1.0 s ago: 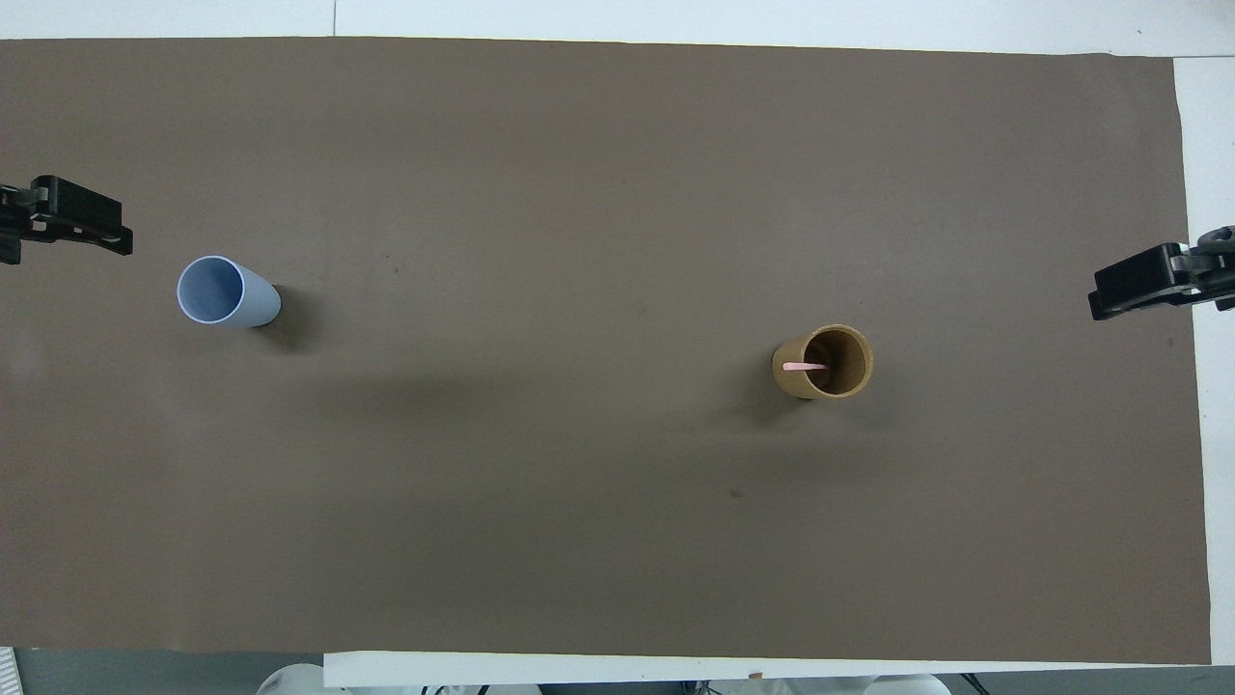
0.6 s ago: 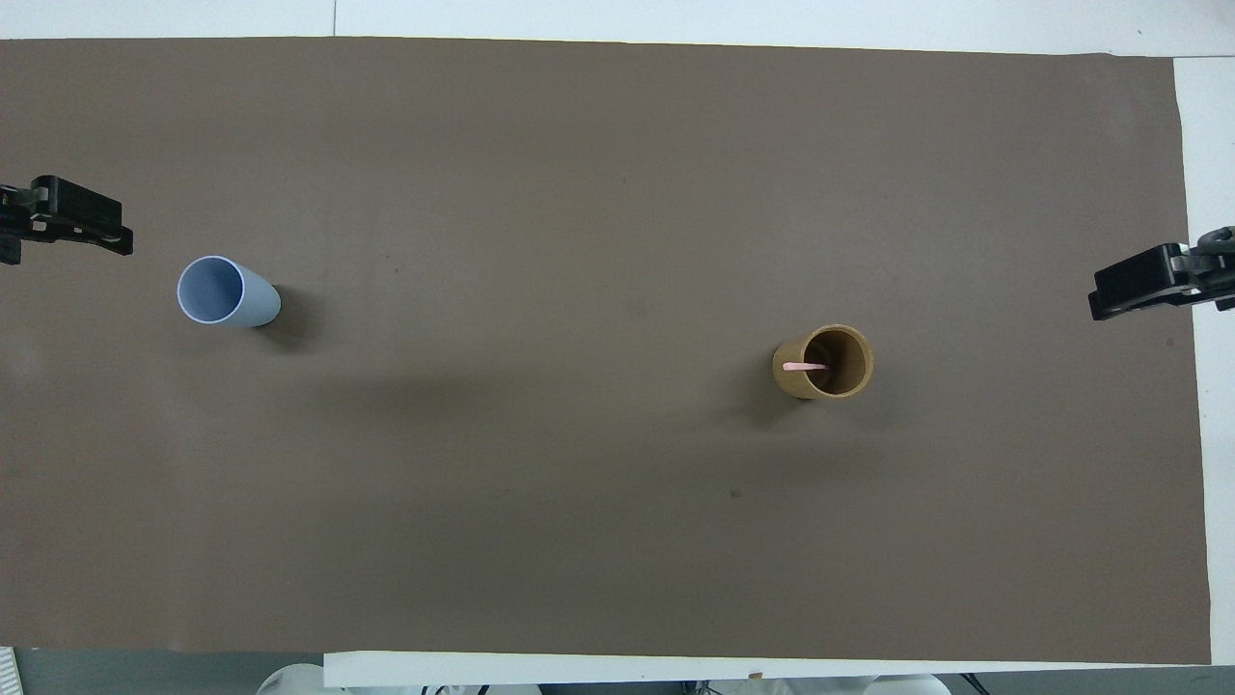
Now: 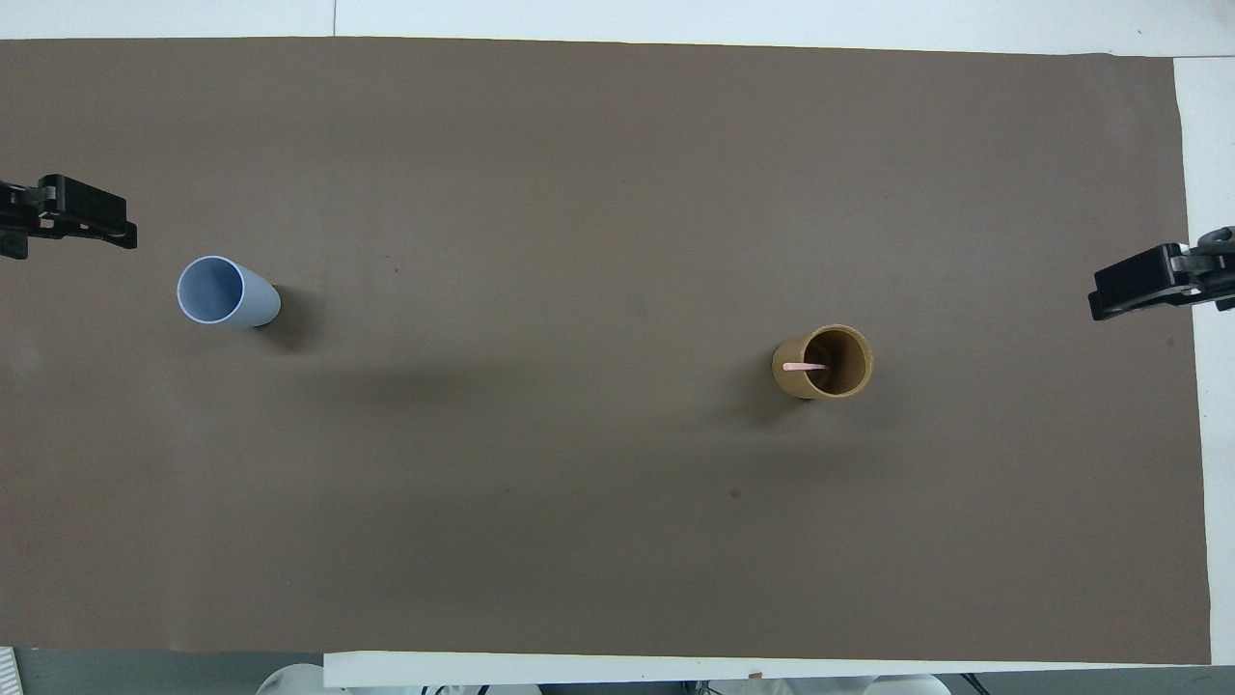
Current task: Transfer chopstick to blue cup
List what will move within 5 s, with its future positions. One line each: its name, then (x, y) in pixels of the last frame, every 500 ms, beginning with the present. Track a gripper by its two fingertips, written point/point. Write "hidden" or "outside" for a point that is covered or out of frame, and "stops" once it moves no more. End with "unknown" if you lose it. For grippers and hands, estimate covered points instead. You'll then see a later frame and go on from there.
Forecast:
blue cup: (228, 291) (228, 291) (231, 291) (271, 285) (455, 324) (507, 334) (519, 338) stops
pink chopstick: (807, 367) (807, 367) (807, 367) (807, 367) (807, 367) (807, 367) (807, 367) (807, 371) (815, 382) (842, 359) (756, 307)
robot's left gripper: (122, 236)/(18, 246) (202, 283)/(125, 297) (204, 288)/(167, 299) (210, 290)/(207, 291) (427, 331)/(423, 332) (490, 341)/(485, 344) (502, 330)/(468, 349) (484, 295)/(417, 337) (206, 246)/(109, 274) (89, 244)/outside (98, 252)/outside
robot's right gripper: (1215, 297)/(1099, 307) (1213, 298)/(1097, 307) (1191, 318)/(1078, 329) (1005, 321)/(908, 329) (884, 357)/(800, 349) (840, 364)/(766, 334) (829, 394)/(764, 365) (816, 400)/(773, 381) (803, 396)/(795, 392) (852, 385)/(844, 380) (776, 328)/(767, 319)

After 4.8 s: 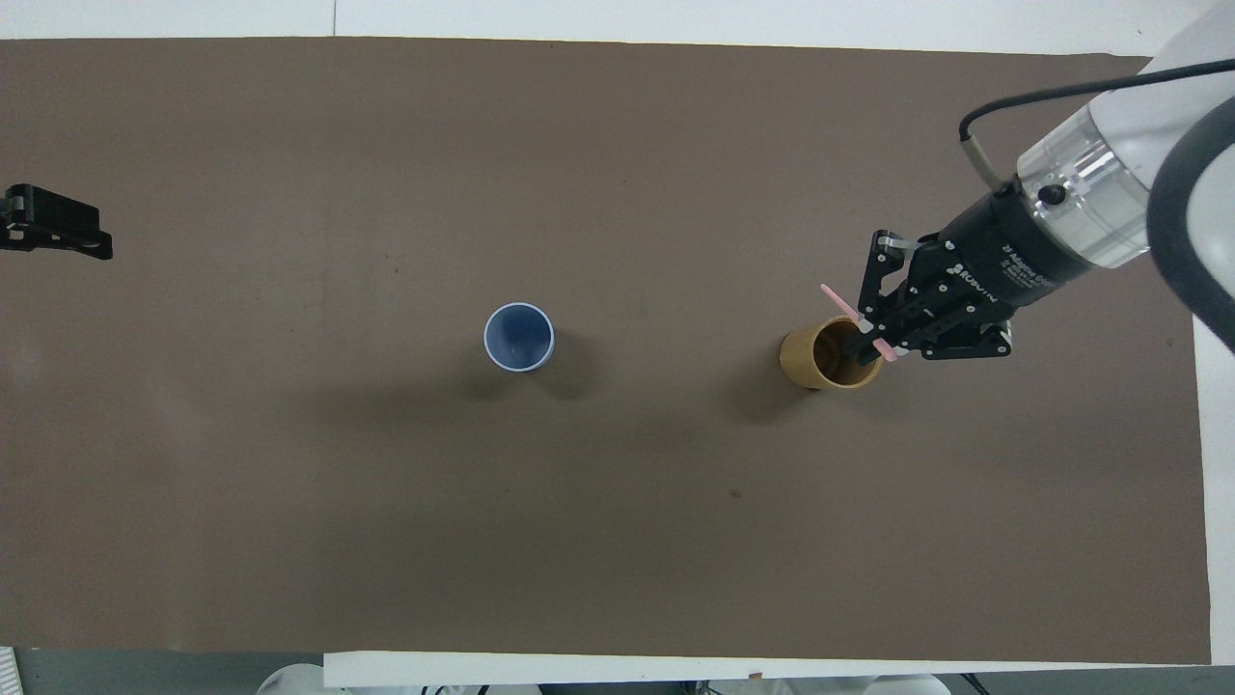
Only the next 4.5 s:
pink chopstick: (857, 322) (572, 281) (469, 307) (451, 337) (468, 358) (481, 363) stops
robot's left gripper: (96, 246)/outside (90, 278)/outside stops
robot's right gripper: (850, 352)/(841, 345) (547, 289)/(540, 278) (431, 318)/(425, 308) (432, 349)/(428, 339) (456, 380)/(453, 371) (472, 389)/(454, 338) (700, 286)/(638, 216) (1081, 255)/(978, 241) outside/(1152, 308) outside/(1131, 297)

